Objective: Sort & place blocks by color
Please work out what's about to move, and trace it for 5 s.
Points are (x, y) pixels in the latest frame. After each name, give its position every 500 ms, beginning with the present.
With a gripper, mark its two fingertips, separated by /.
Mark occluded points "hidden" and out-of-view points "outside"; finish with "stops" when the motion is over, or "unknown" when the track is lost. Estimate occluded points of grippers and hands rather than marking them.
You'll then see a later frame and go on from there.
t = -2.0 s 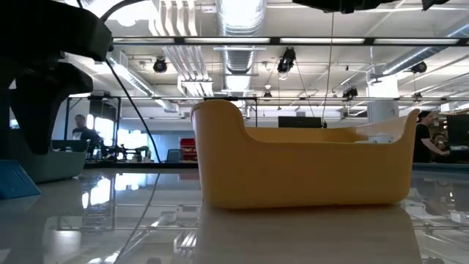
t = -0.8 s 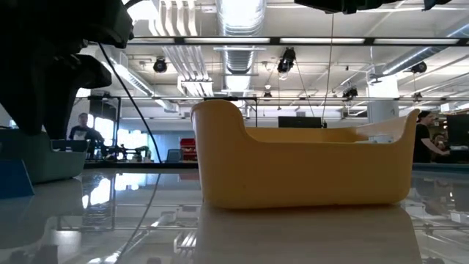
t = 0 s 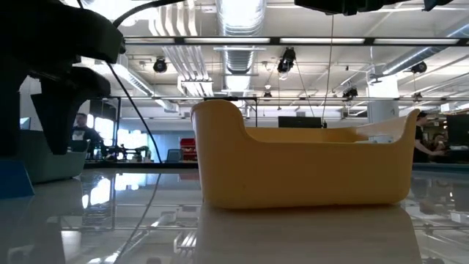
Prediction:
blue wedge block: (6, 179) (6, 179) (6, 179) (6, 179) (7, 179) (11, 179) (32, 168) (61, 109) hidden hidden hidden
robot's left gripper: (62, 151)/(22, 152) (52, 133)/(2, 124) (41, 154)/outside (49, 150)/outside (38, 167)/outside (34, 180)/outside (47, 167)/(19, 169) (59, 110)/(51, 108) (17, 125)/(16, 128) (24, 120)/(23, 123) (179, 65)/(171, 60)
robot's right gripper: (296, 0)/(296, 1) (296, 4)/(296, 4) (296, 3)/(296, 3) (296, 3)/(296, 3) (296, 3)/(296, 3) (296, 3)/(296, 4) (296, 4)/(296, 4) (296, 4)/(296, 4) (296, 4)/(296, 4) (296, 4)/(296, 4) (290, 29)/(290, 29)

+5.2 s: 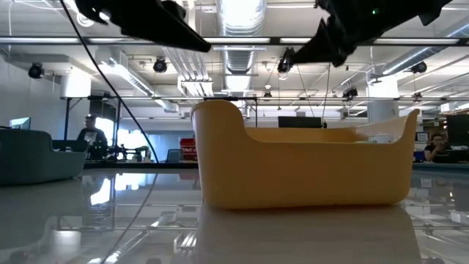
red block: hidden hidden hidden hidden hidden hidden hidden hidden (317, 90) (423, 96) hidden
robot's left gripper: (207, 47)/(200, 45) (203, 61)/(206, 59) (197, 60)/(200, 57) (192, 61)/(195, 57) (192, 61)/(195, 58) (192, 61)/(195, 58) (192, 61)/(195, 58) (193, 59)/(196, 56) (194, 55)/(197, 51) stops
robot's right gripper: (290, 58)/(290, 58) (288, 92)/(288, 92) (276, 120)/(276, 120) (277, 155)/(271, 152) (273, 172)/(269, 168) (271, 171)/(269, 169) (278, 136)/(277, 136) (305, 88)/(304, 92) (320, 89)/(323, 94) (407, 98)/(410, 103) outside

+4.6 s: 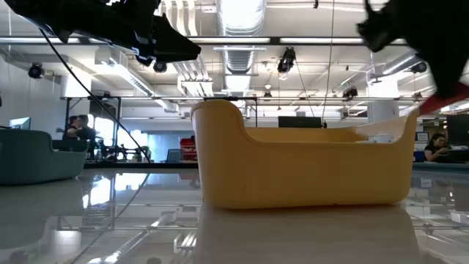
green rectangular block: hidden hidden hidden hidden hidden hidden hidden hidden hidden (312, 93) (301, 83)
robot's right gripper: (441, 98)/(443, 101) outside outside outside (394, 111)/(410, 113) (351, 121)/(372, 122) (369, 166)/(387, 157) (380, 171)/(389, 166) (382, 147)/(386, 146) (332, 90)/(330, 99) (309, 69)/(304, 80)

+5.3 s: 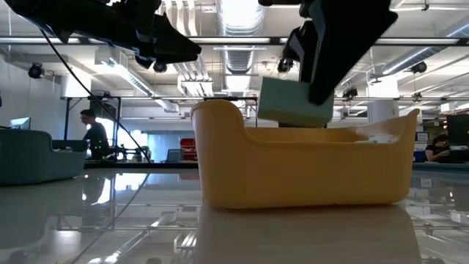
green rectangular block: (295, 102) (292, 134) (289, 159) hidden hidden hidden hidden hidden hidden hidden hidden
robot's left gripper: (194, 55)/(198, 49) (194, 55)/(198, 49) (196, 37)/(197, 28) (185, 6)/outside (127, 73)/(121, 52) outside outside outside outside outside outside
robot's right gripper: (315, 98)/(306, 103) (321, 123)/(310, 125) (334, 114)/(312, 116) (314, 68)/(300, 68) outside (304, 13)/(295, 17) (303, 18)/(295, 22) (303, 19)/(295, 23) (303, 22)/(297, 26) (307, 30)/(300, 35) (309, 39)/(302, 43)

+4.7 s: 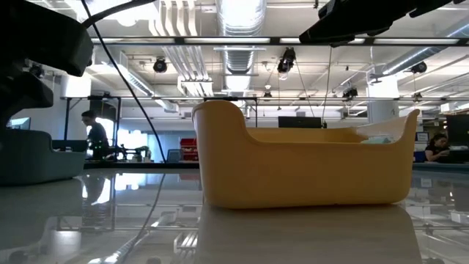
blue rounded block: hidden (1, 111) (51, 123) hidden hidden hidden hidden hidden hidden hidden hidden
green rounded block: hidden hidden hidden hidden hidden hidden hidden hidden (331, 132) (329, 78) (327, 125)
robot's left gripper: outside outside (53, 118)/(52, 120) (55, 127)/(53, 131) (170, 65)/(168, 51) (185, 48)/(184, 35) (185, 49)/(186, 38) (183, 55)/(185, 45) (184, 55)/(187, 46) stops
robot's right gripper: (308, 35)/(301, 39) (307, 35)/(301, 41) (306, 32)/(299, 37) (307, 34)/(300, 39) (294, 48)/(294, 53) (328, 104)/(332, 106) (337, 145)/(349, 144) (347, 178)/(359, 173) (345, 166)/(351, 164) (330, 52)/(324, 64) (296, 73)/(287, 88)

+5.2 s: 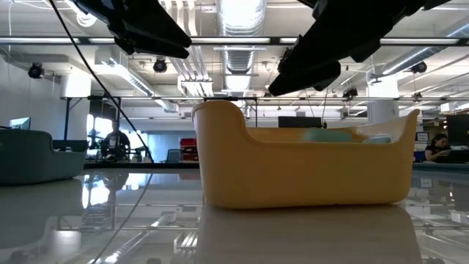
robot's left gripper: (185, 53)/(188, 43) (175, 48)/(166, 44) (141, 58)/(137, 54) (121, 75)/(118, 73) (122, 78)/(119, 77) (122, 84)/(119, 84) (122, 85)/(119, 84) (122, 86)/(119, 86) stops
robot's right gripper: (283, 74)/(274, 91) (291, 65)/(282, 72) (295, 53)/(291, 57) (349, 50)/(345, 52) (374, 37)/(372, 38) (379, 77)/(377, 77) (379, 91)/(376, 92) stops

